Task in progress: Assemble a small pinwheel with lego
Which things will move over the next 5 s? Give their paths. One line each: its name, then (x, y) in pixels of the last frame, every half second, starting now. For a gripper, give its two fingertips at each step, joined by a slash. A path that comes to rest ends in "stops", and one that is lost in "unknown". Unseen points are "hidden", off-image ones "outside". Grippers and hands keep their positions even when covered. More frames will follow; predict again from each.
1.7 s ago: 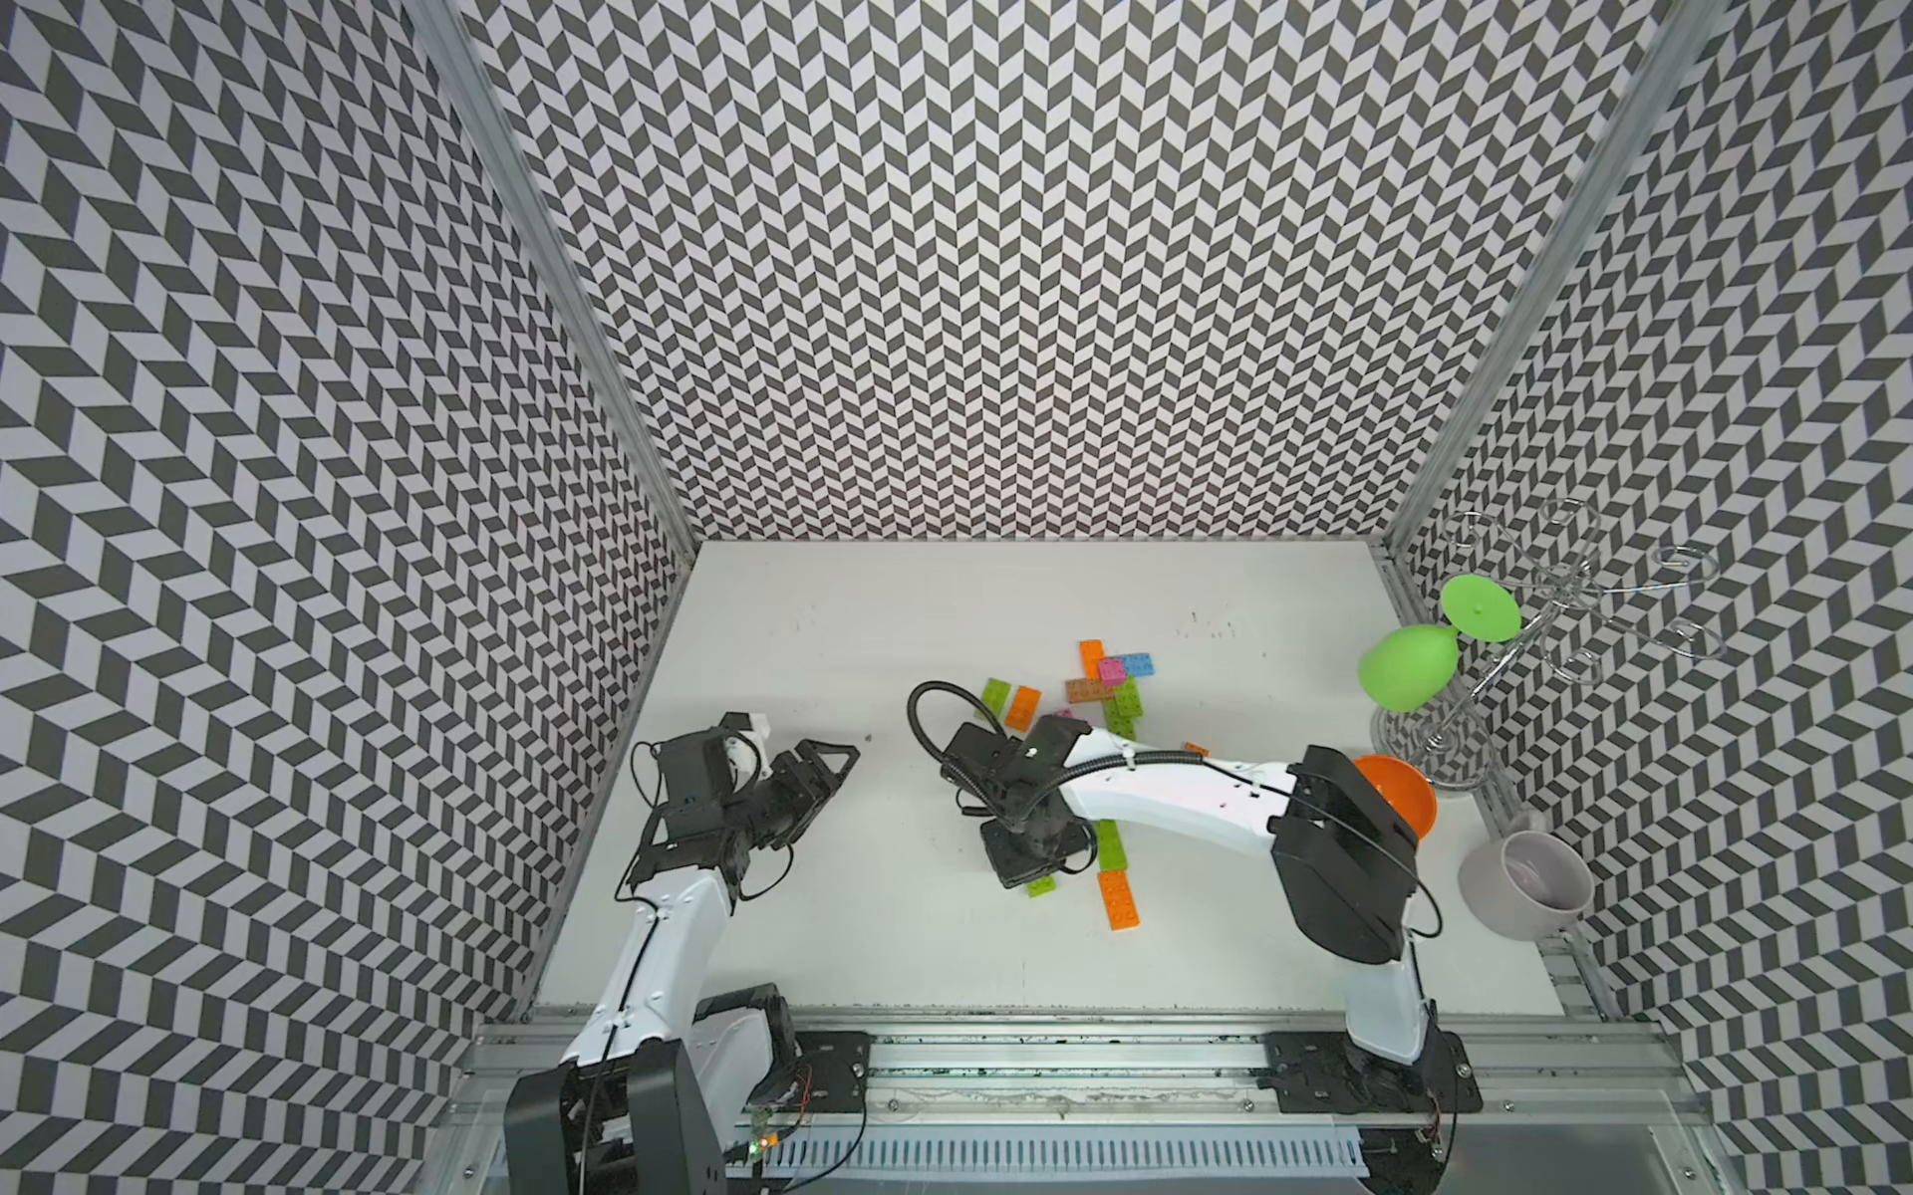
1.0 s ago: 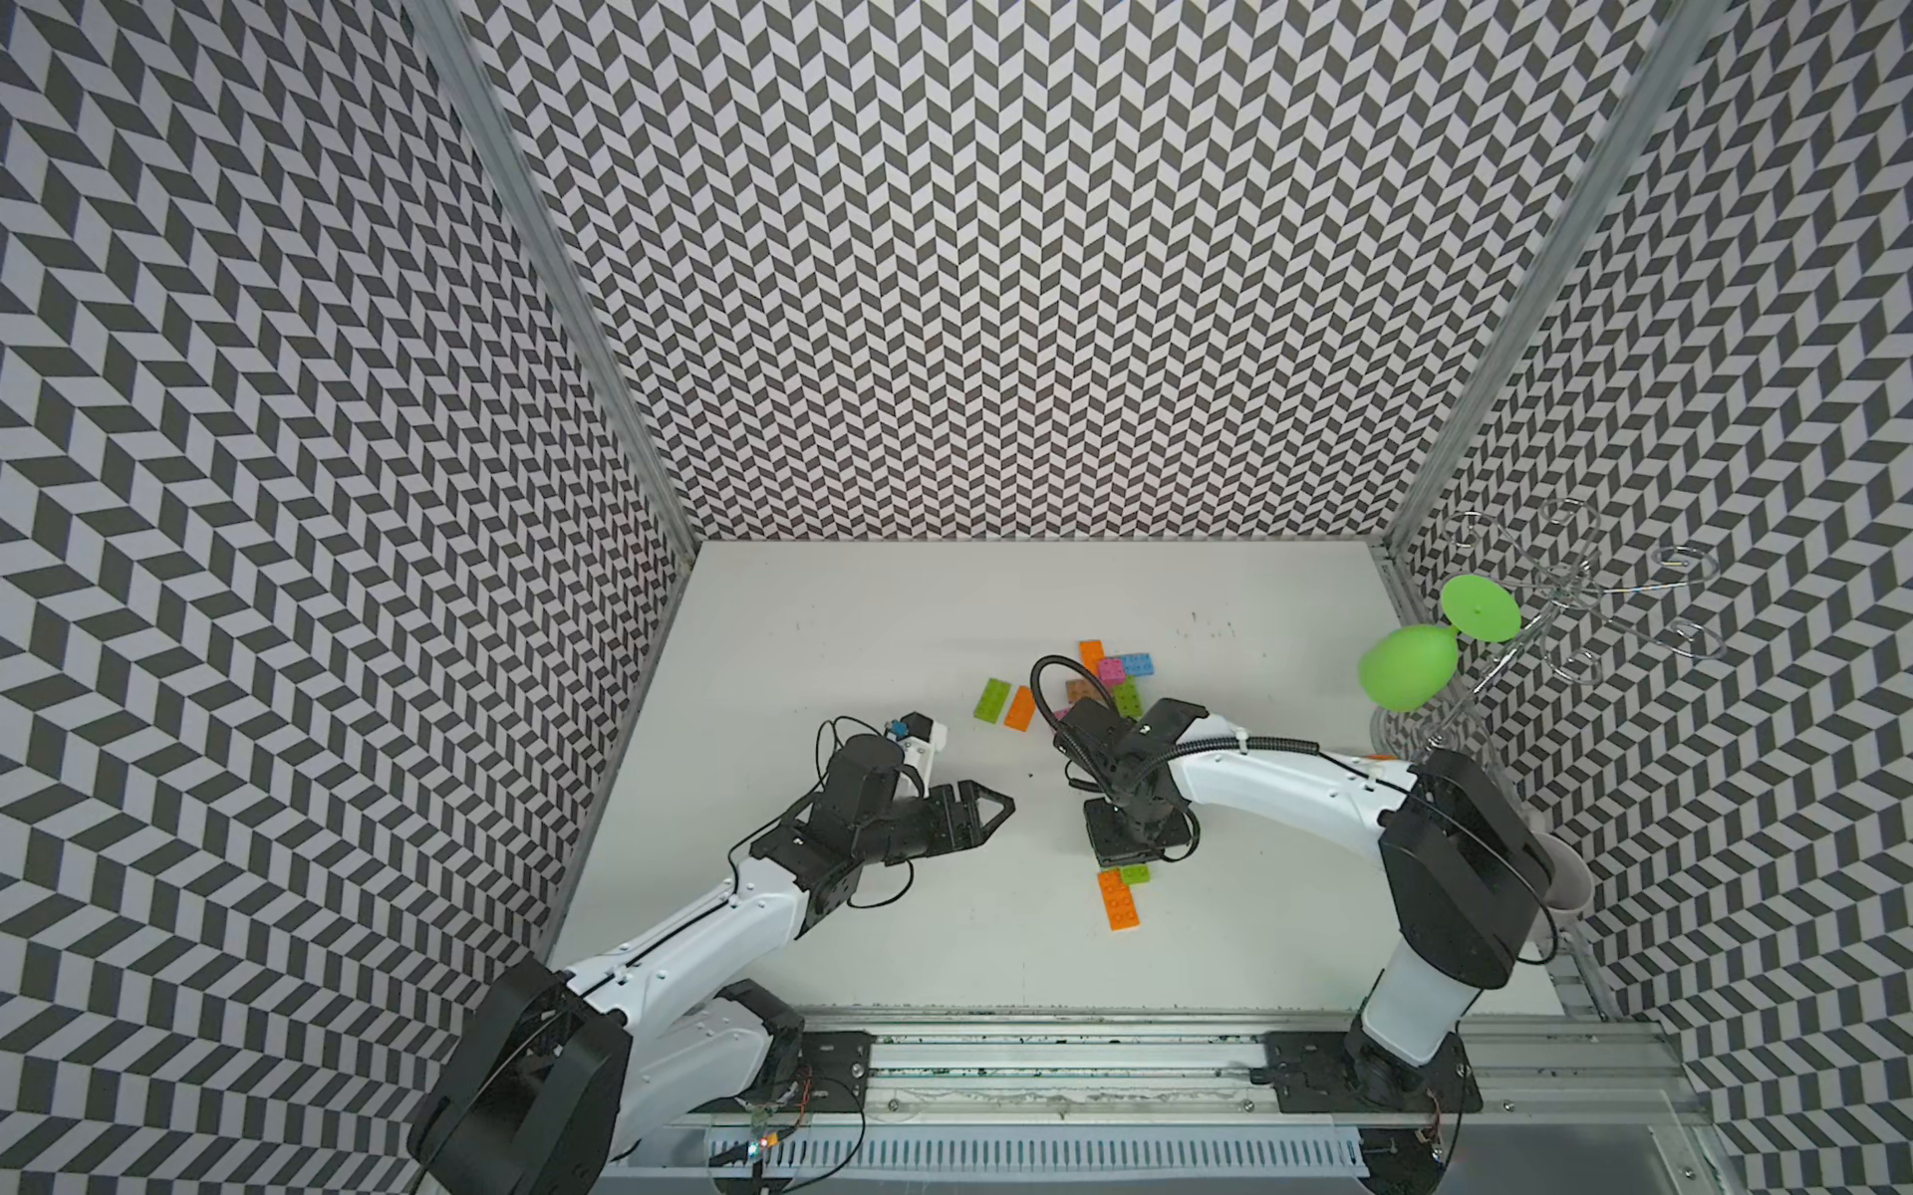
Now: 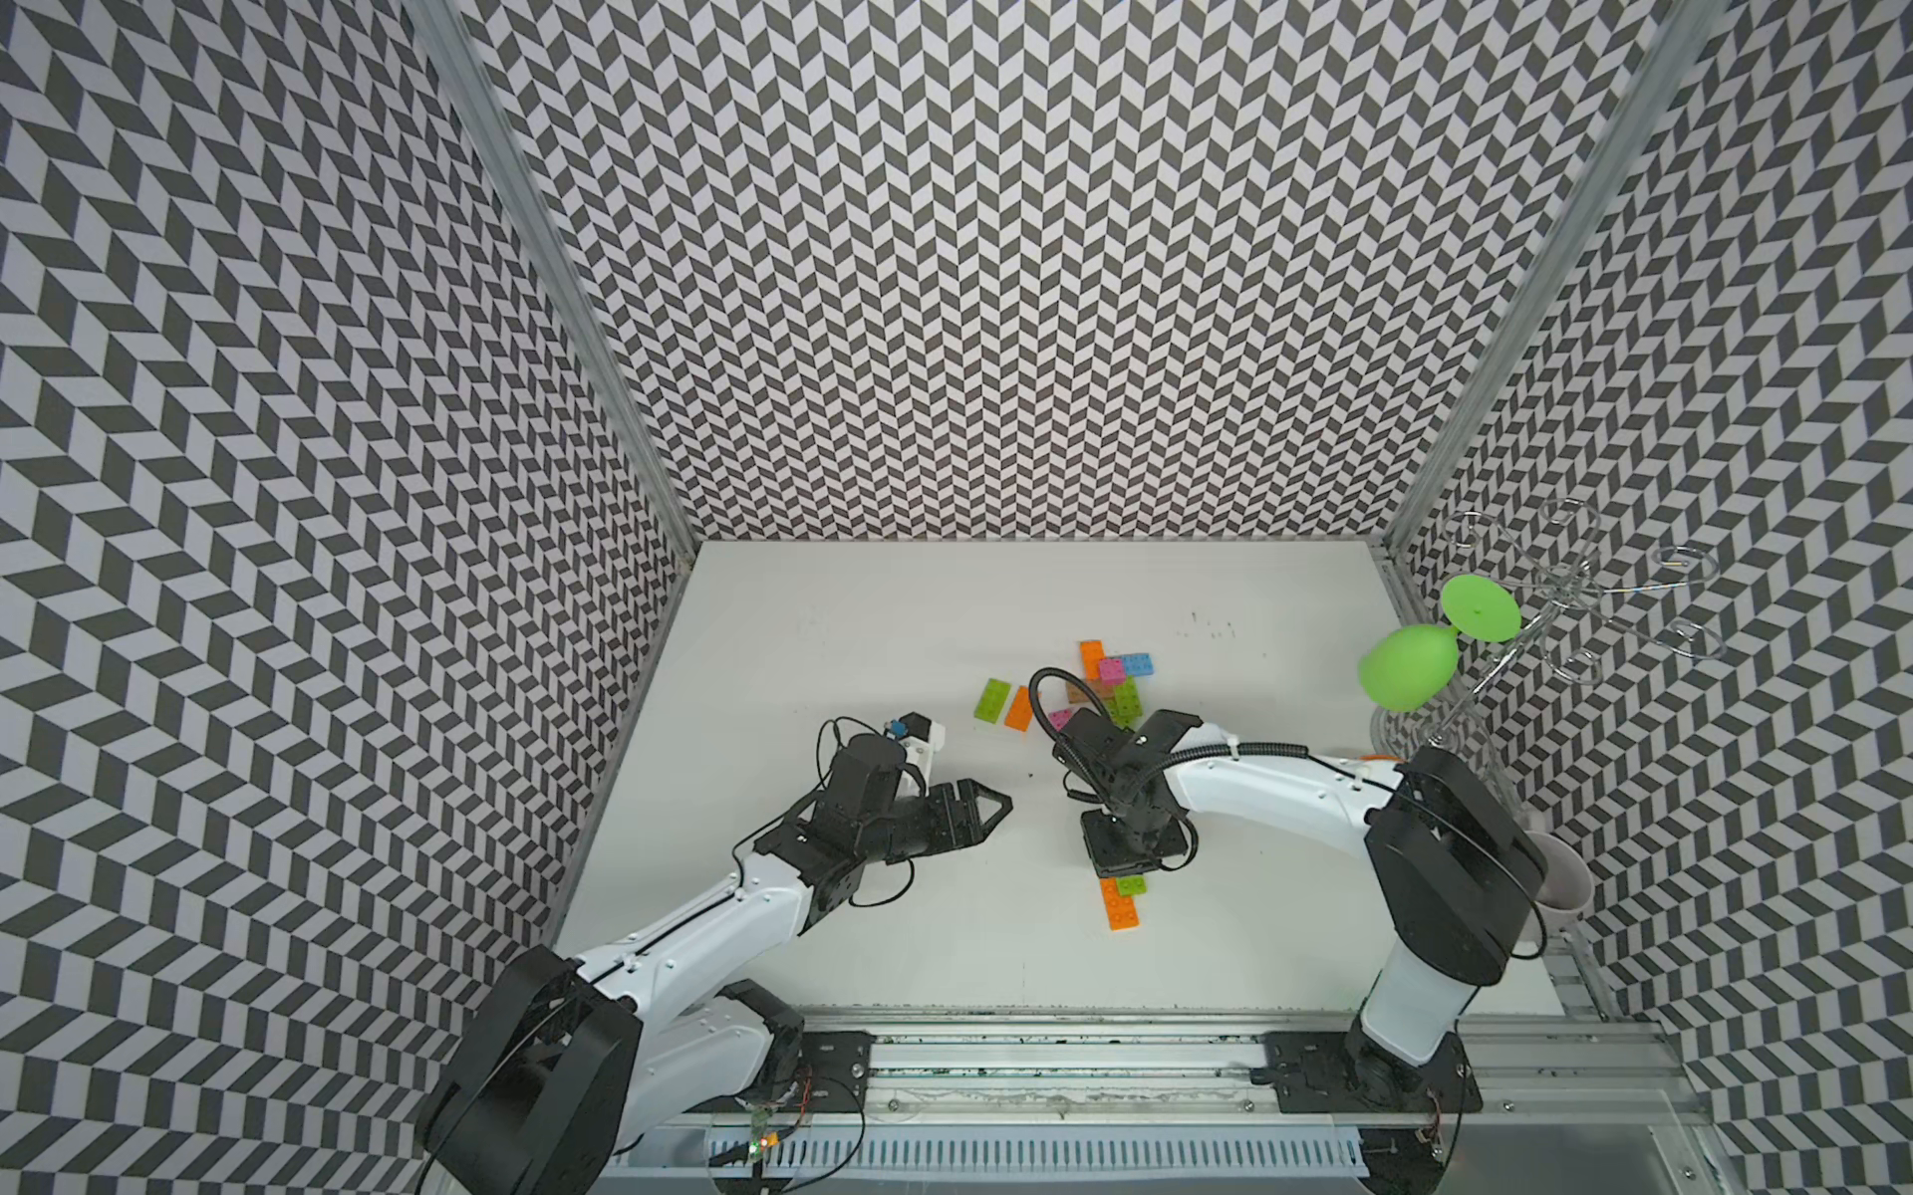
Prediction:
left gripper: (1010, 801)/(1010, 810) (1013, 801)/(1013, 810) (1016, 801)/(1016, 810) (1015, 797)/(1015, 806) (1015, 791)/(1015, 800) (1027, 786)/(1027, 795) (1087, 779)/(1087, 788) (1094, 789)/(1094, 798) (1022, 746)/(1022, 755) (1000, 731)/(1000, 740) (997, 729)/(997, 738)
right gripper: (1109, 872)/(1145, 866) (1110, 871)/(1146, 866) (1112, 869)/(1148, 866) (1105, 874)/(1141, 863) (1093, 870)/(1129, 860) (1105, 839)/(1133, 840) (1193, 756)/(1187, 783) (1166, 756)/(1161, 782) (1156, 741)/(1153, 765) stops

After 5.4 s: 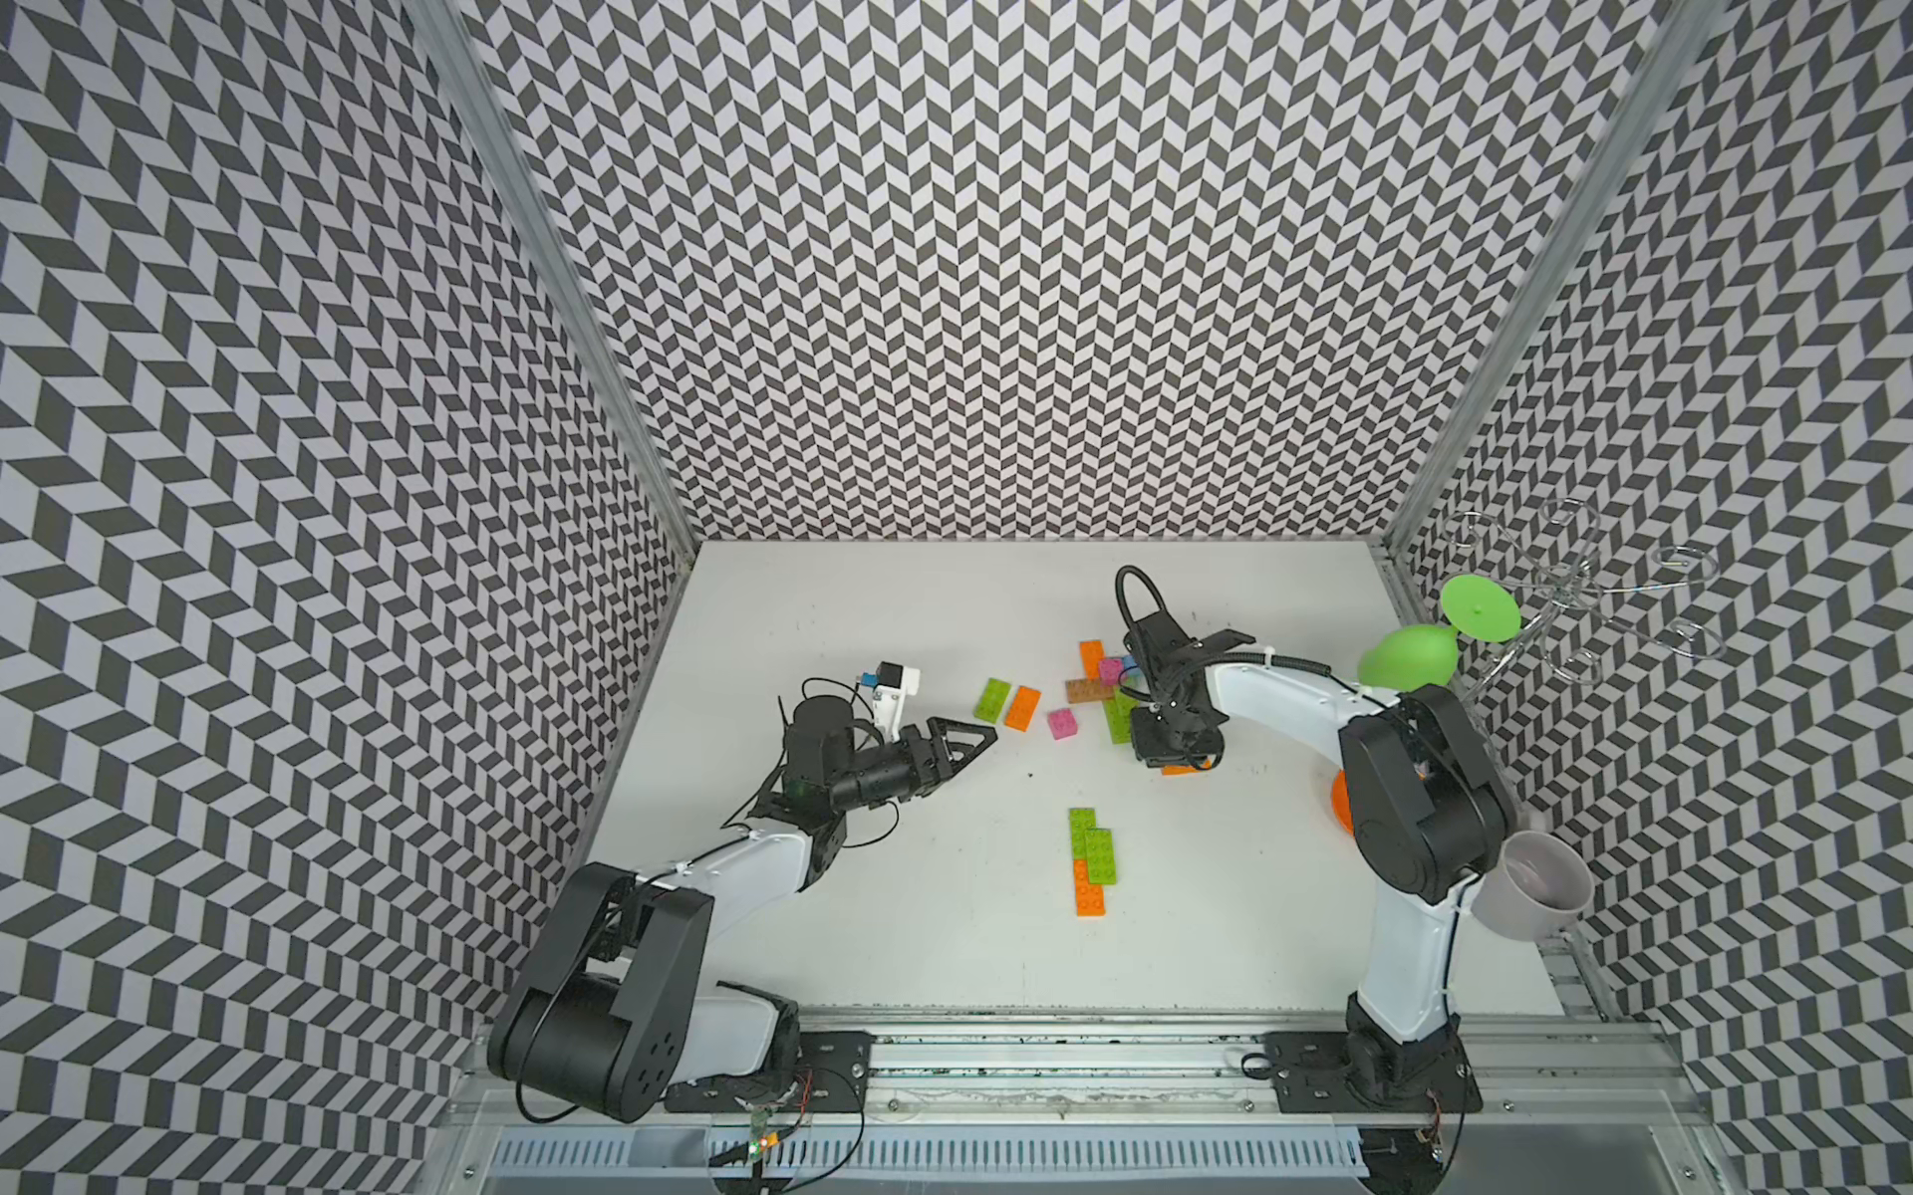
orange lego brick: (1184, 765) (1184, 765) (1184, 768) (1174, 793) (1146, 813) (1115, 816) stops
left gripper: (995, 729)/(995, 738) (992, 732)/(992, 741) (992, 735)/(992, 744) (1011, 762)/(1011, 771) (1034, 789)/(1034, 798) (1034, 789)/(1034, 798) (1034, 787)/(1034, 795) (1034, 786)/(1034, 795) (1032, 789)/(1032, 798) stops
right gripper: (1172, 747)/(1175, 768) (1175, 750)/(1178, 771) (1178, 750)/(1181, 774) (1167, 775)/(1171, 799) (1137, 796)/(1143, 819) (1106, 798)/(1112, 822) (1104, 800)/(1110, 824) (1105, 804)/(1109, 828) (1103, 810)/(1108, 834) stops

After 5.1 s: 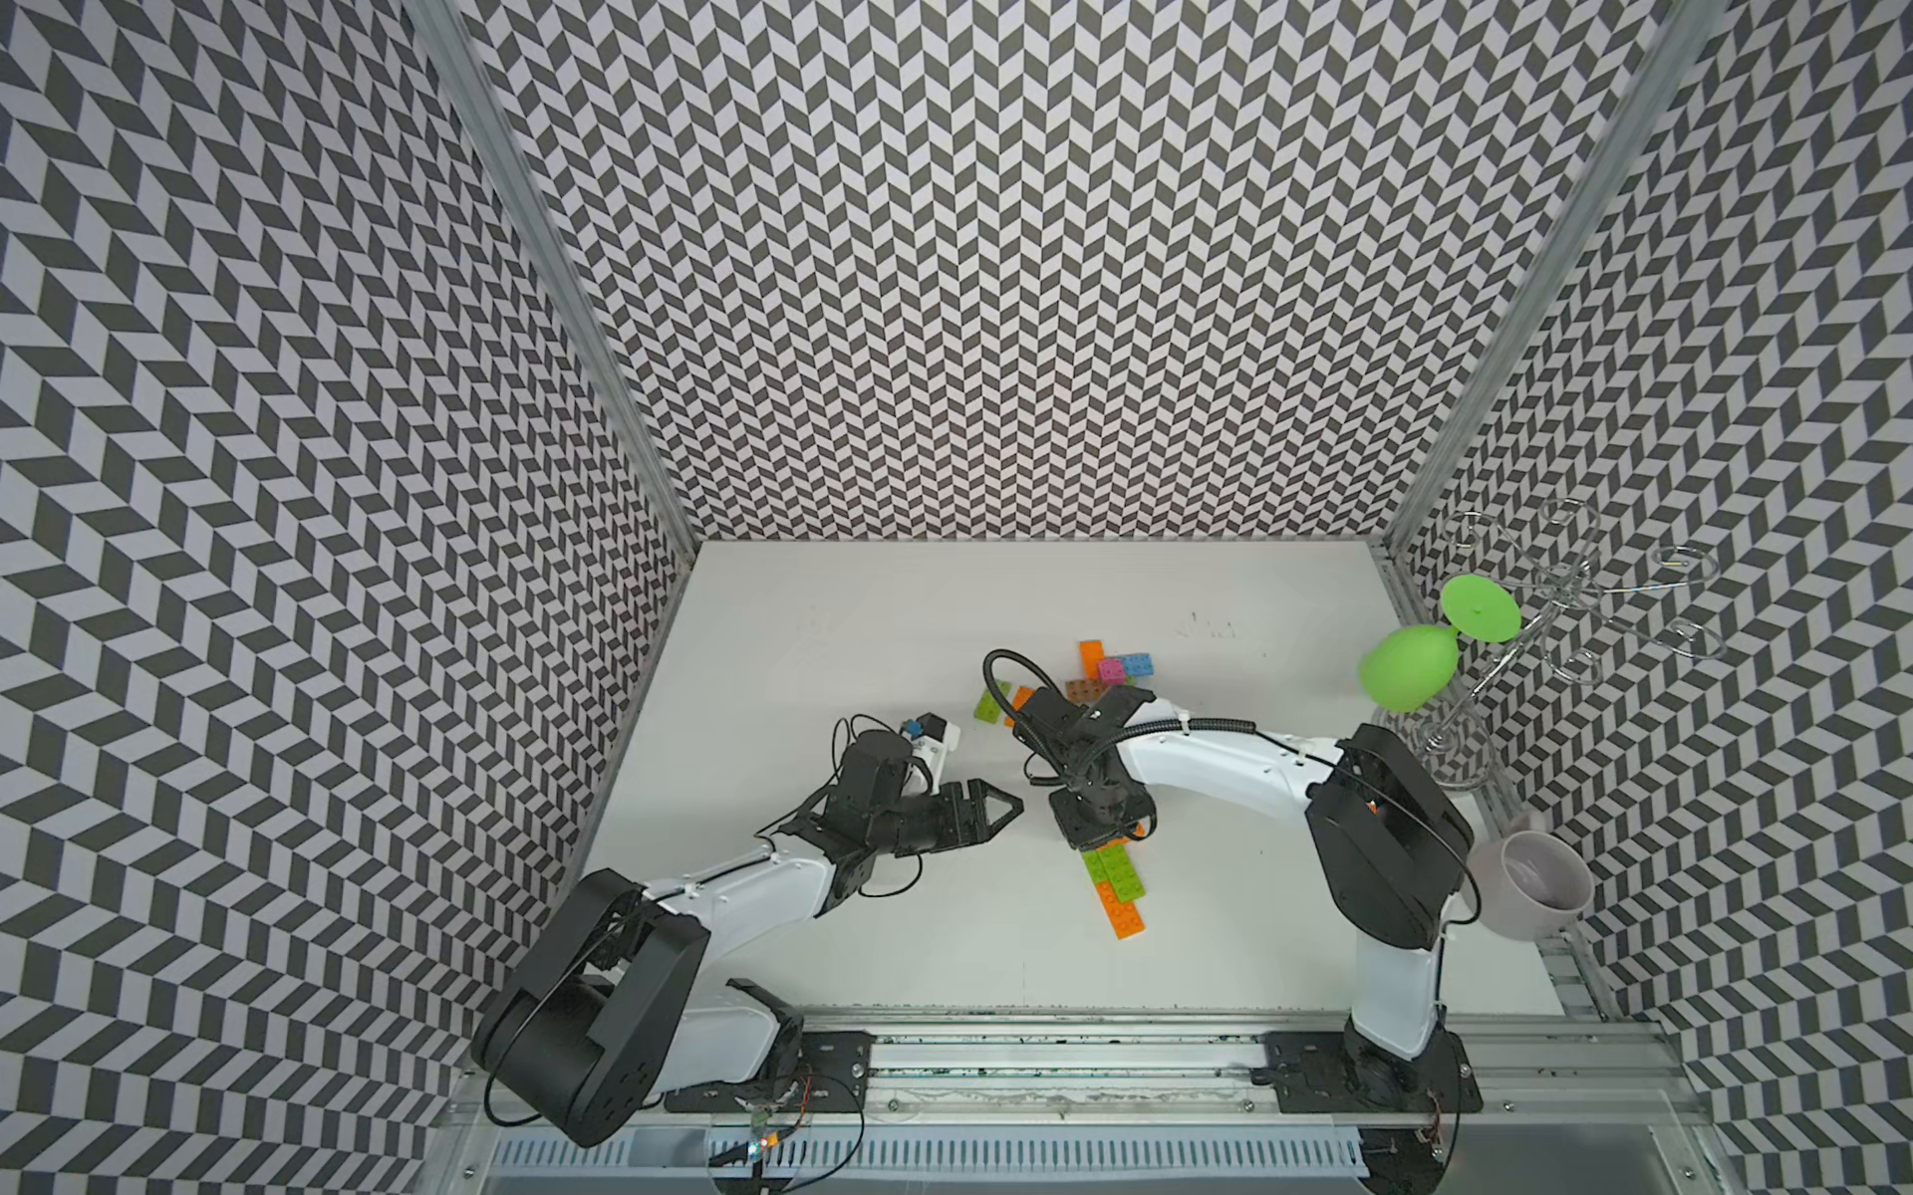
lime green lego brick: (992, 699) (992, 699) (992, 699) (992, 699) (992, 699) (992, 699) (992, 699) (992, 699) (992, 702) hidden (1040, 890)
left gripper: (1022, 801)/(1022, 810) (1004, 762)/(1004, 771) (971, 705)/(968, 717) (953, 687)/(953, 699) (956, 687)/(956, 699) (953, 708)/(953, 717) (960, 713)/(975, 717) (967, 717)/(997, 717) (974, 726)/(1010, 720) (1012, 870)/(1045, 869) (1022, 902)/(1061, 902)
right gripper: (1094, 822)/(1103, 845) (1073, 792)/(1082, 816) (1013, 711)/(1049, 711) (998, 720)/(1040, 723) (1001, 723)/(1043, 726) (1007, 750)/(1046, 750) (1064, 740)/(1093, 756) (1120, 729)/(1140, 761) (1157, 726)/(1172, 768) (1159, 741)/(1179, 785) (1163, 735)/(1184, 780)

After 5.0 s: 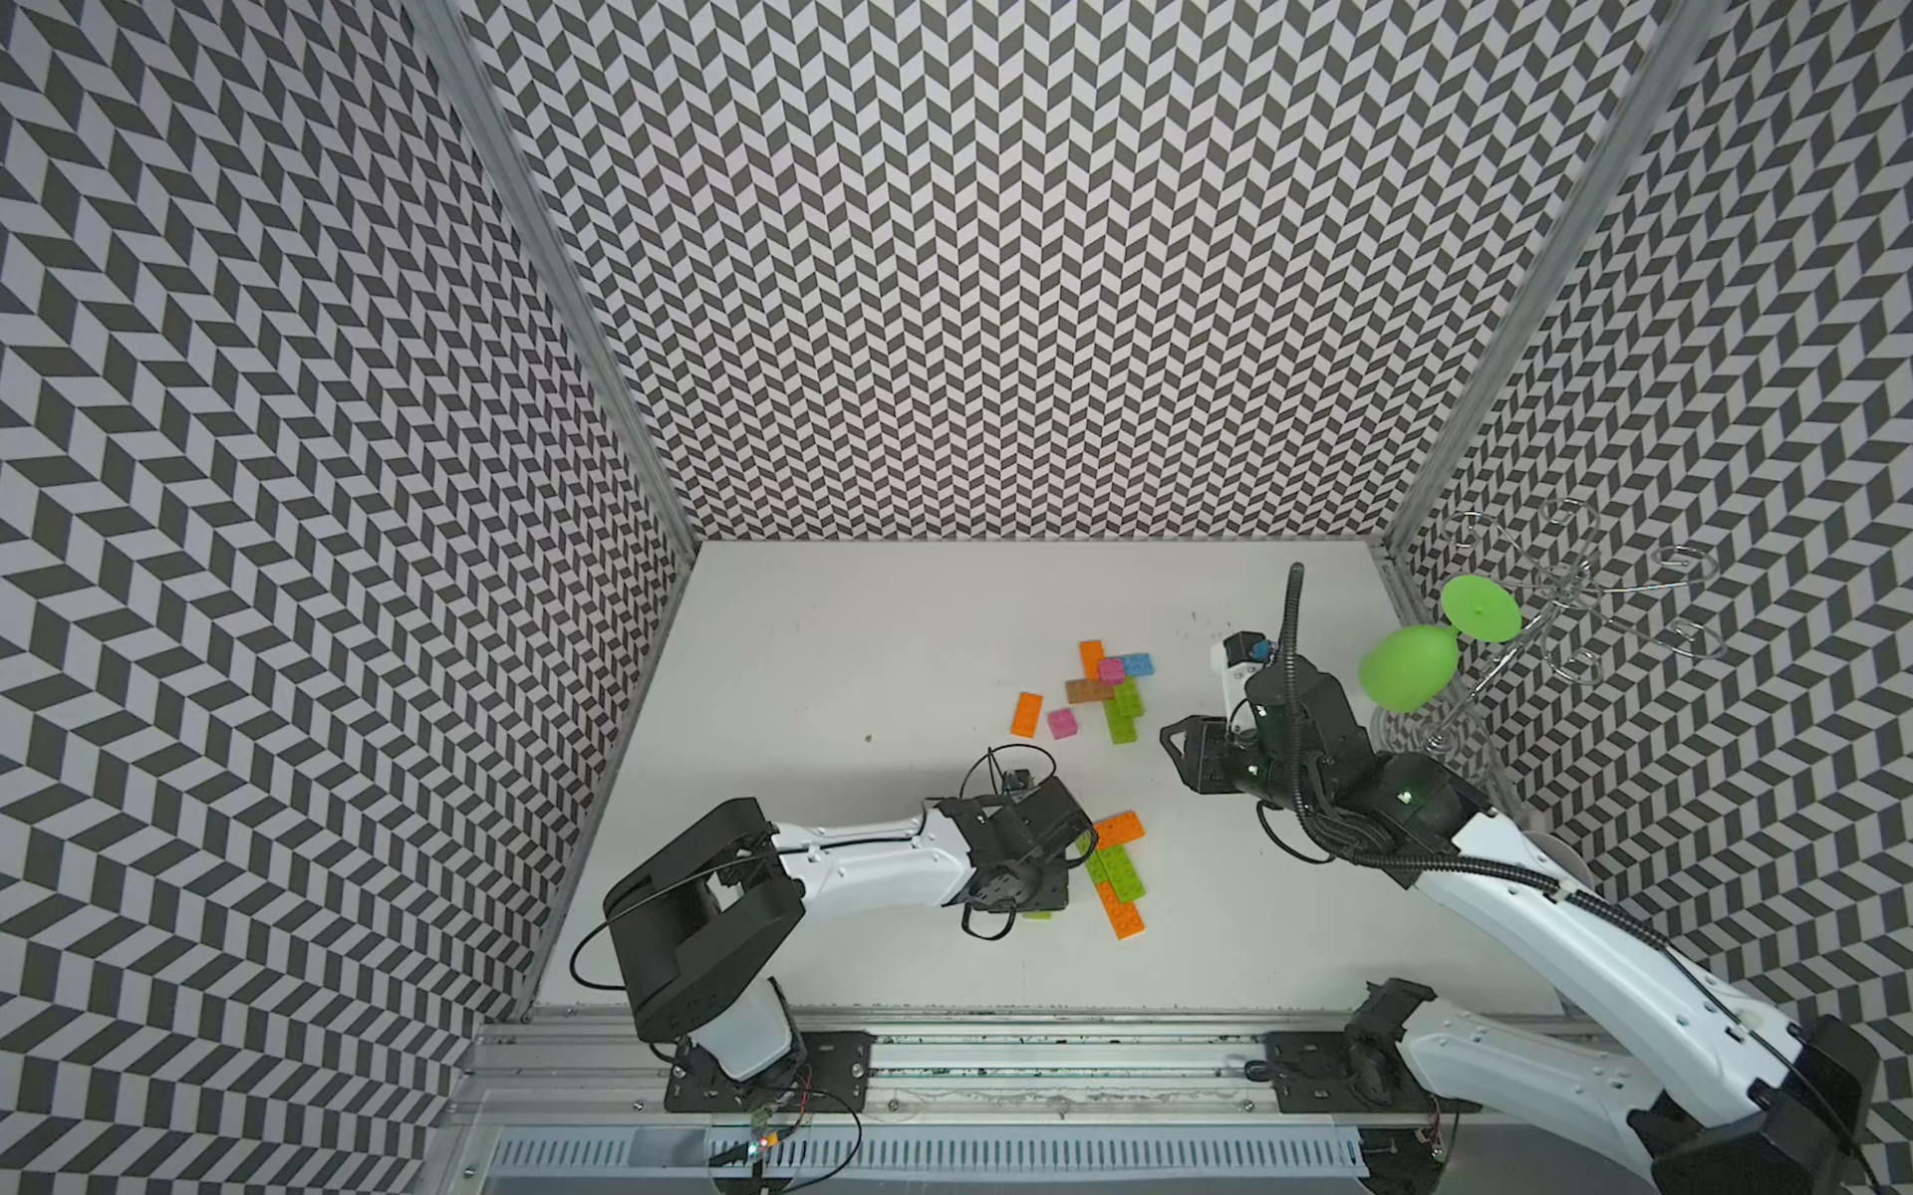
orange lego brick: (1121, 911) (1121, 911) (1121, 911) (1121, 911) (1121, 911) (1121, 911) (1121, 911) (1121, 911) (1121, 911) (1124, 917) (1169, 915)
lime green lego brick: (1040, 890) (1046, 890) hidden hidden hidden hidden hidden hidden hidden hidden (1088, 854)
left gripper: (1022, 902)/(1061, 902) (1021, 809)/(1013, 831) (945, 738)/(945, 747) (939, 744)/(939, 753) (936, 744)/(936, 753) (933, 747)/(933, 756) (938, 759)/(938, 769) (960, 789)/(960, 801) stops
right gripper: (1163, 735)/(1184, 780) (1101, 814)/(1126, 852) (1040, 917)/(1076, 920) (1028, 911)/(1067, 911) (1028, 908)/(1064, 908) (1028, 908)/(1064, 905) (1033, 898)/(1068, 890) (1046, 863)/(1079, 851) (1064, 851)/(1097, 839) stops

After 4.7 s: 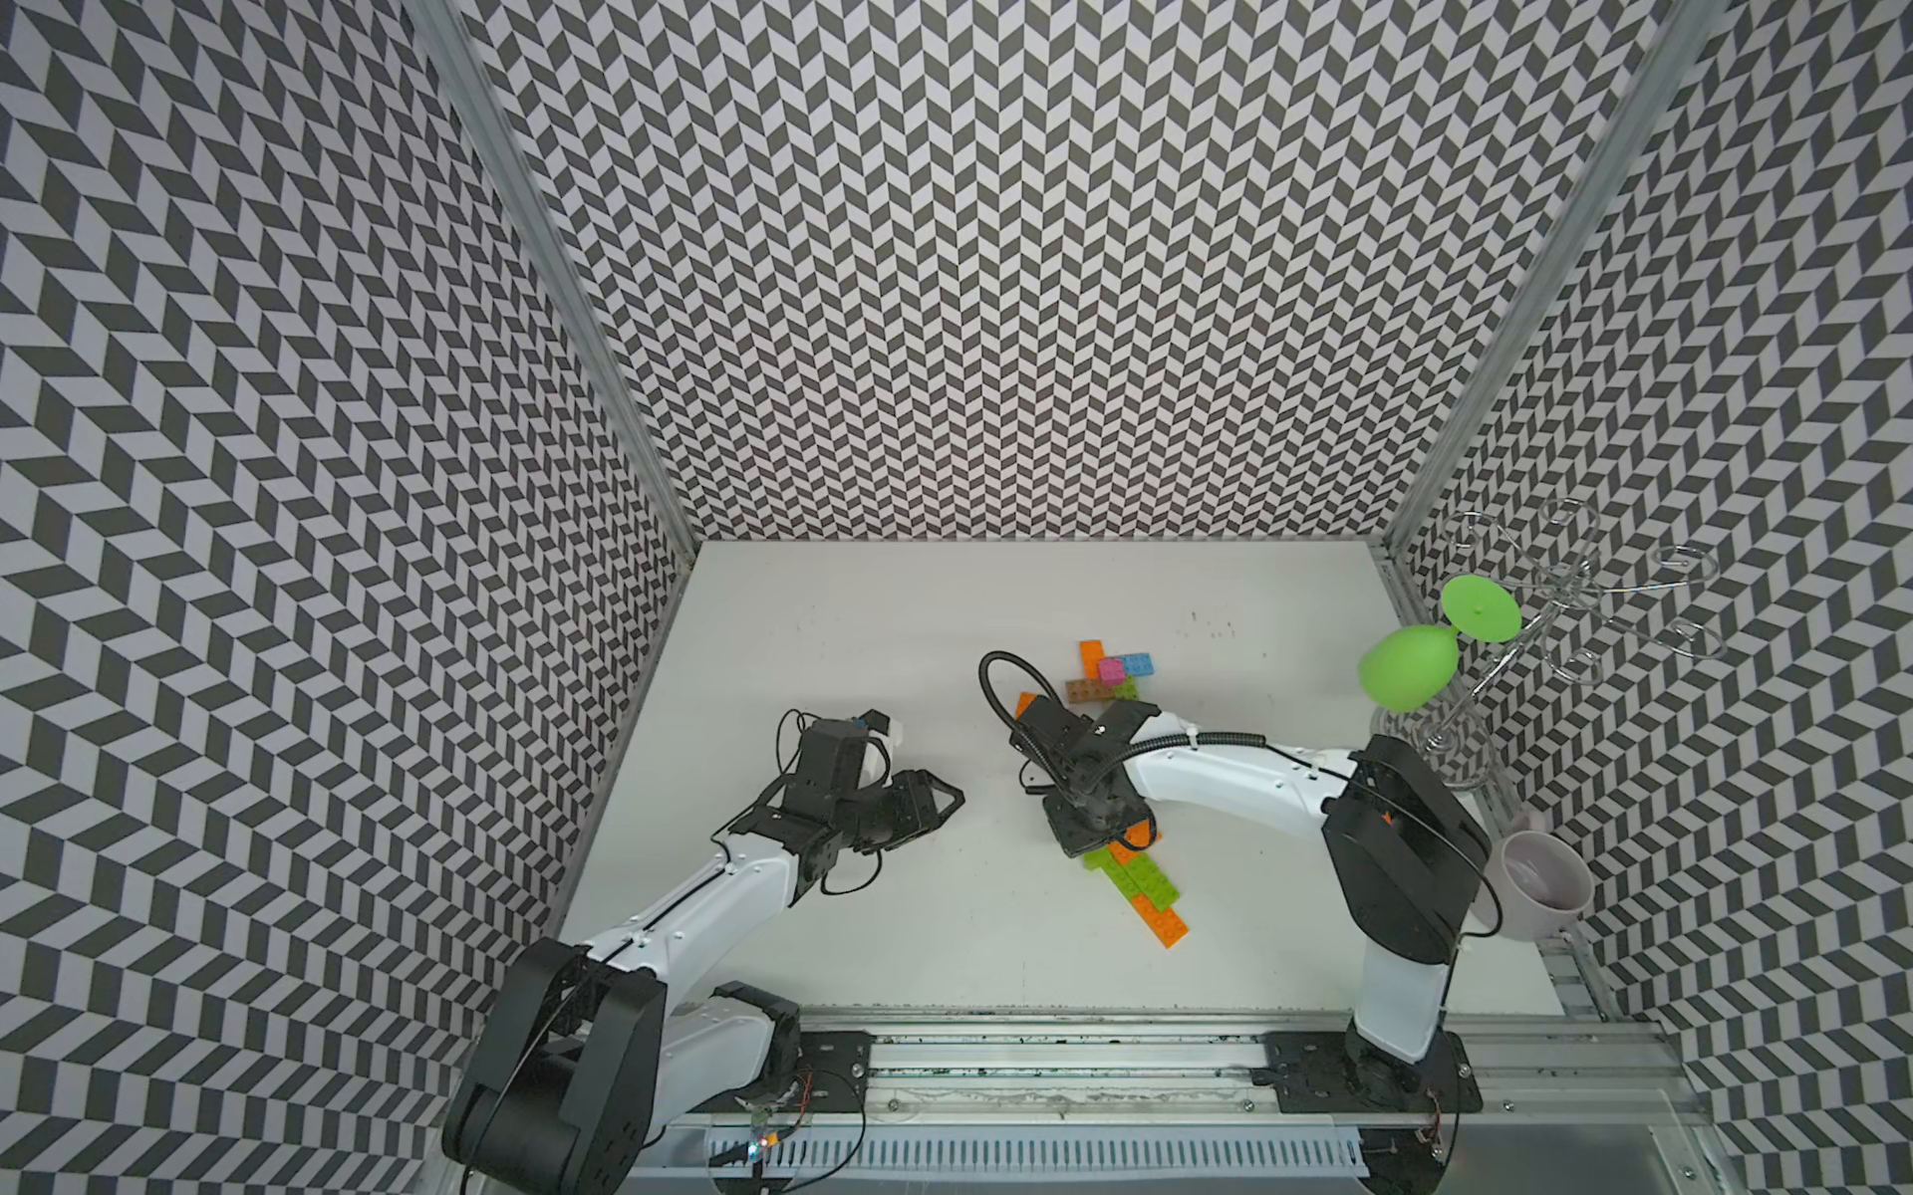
lime green lego brick: (1088, 845) (1088, 860) (1091, 860) (1087, 860) (1076, 873) (1070, 881) (1070, 881) (1070, 881) (1070, 881) hidden hidden
left gripper: (962, 792)/(962, 801) (971, 801)/(971, 810) (971, 816)/(971, 825) (967, 811)/(967, 820) (964, 808)/(964, 819) (979, 821)/(977, 833) (994, 833)/(991, 845) (995, 822)/(992, 834) (961, 784)/(958, 795) (910, 747)/(907, 757) (912, 756)/(909, 768)
right gripper: (1070, 854)/(1100, 842) (1073, 854)/(1106, 845) (1076, 866)/(1106, 851) (1070, 869)/(1102, 854) (1060, 877)/(1093, 862) (1079, 883)/(1111, 870) (1143, 860)/(1143, 884) (1156, 848)/(1144, 884) (1119, 872)/(1125, 886) (1071, 914)/(1104, 896) (1074, 915)/(1107, 897)

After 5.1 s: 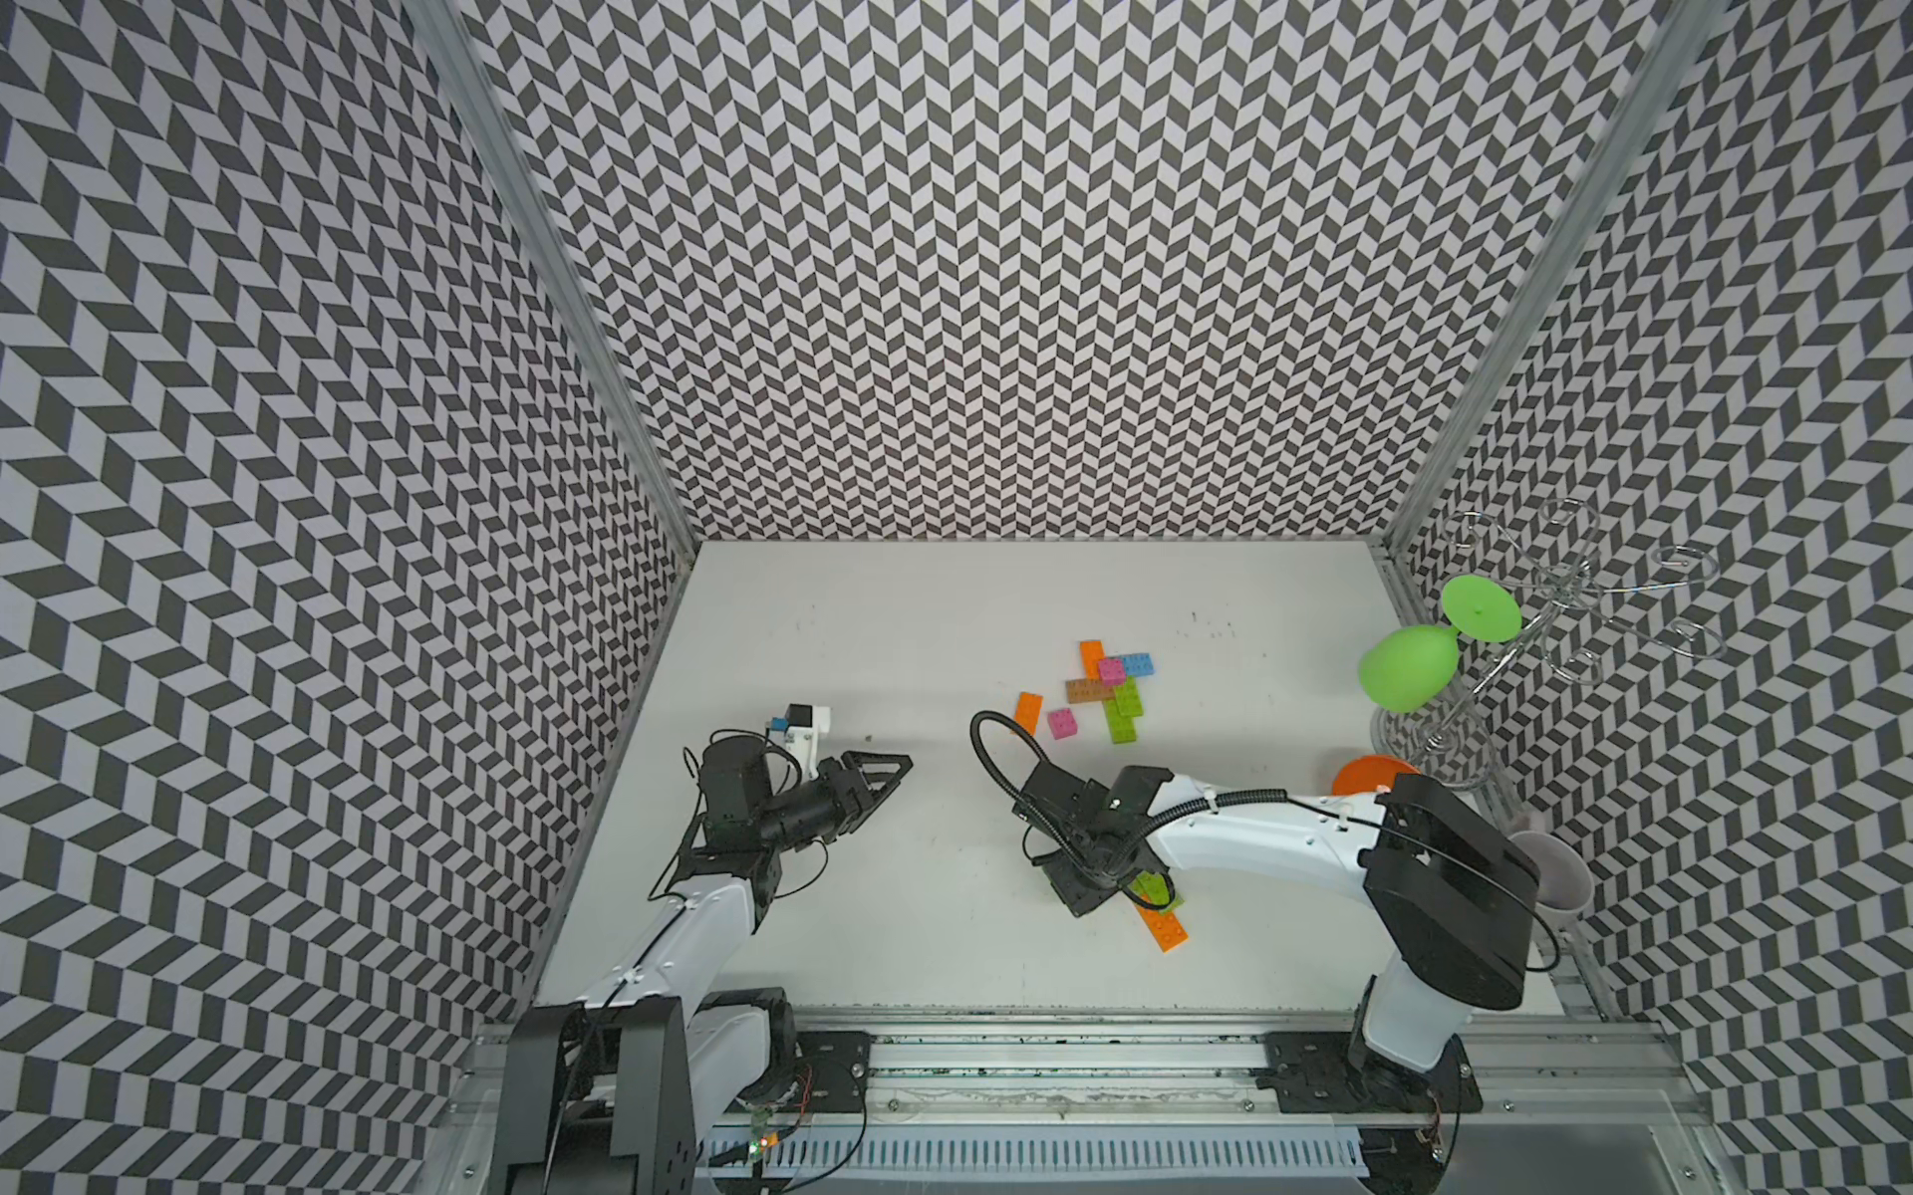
left gripper: (912, 756)/(909, 768) (912, 759)/(909, 768) (912, 762)/(909, 771) (945, 778)/(944, 790) (958, 785)/(958, 797) (960, 786)/(960, 798) (962, 784)/(960, 795) (962, 783)/(960, 795) (962, 780)/(961, 792) (964, 773)/(964, 782) (975, 764)/(975, 773)
right gripper: (1073, 914)/(1106, 896) (1065, 909)/(1097, 891) (1061, 908)/(1094, 887) (1075, 901)/(1108, 883) (1092, 882)/(1125, 866) (1101, 873)/(1134, 858) (1103, 872)/(1136, 857) (1107, 868)/(1140, 855) (1103, 870)/(1137, 856) (1092, 867)/(1128, 855) (1079, 845)/(1118, 836)

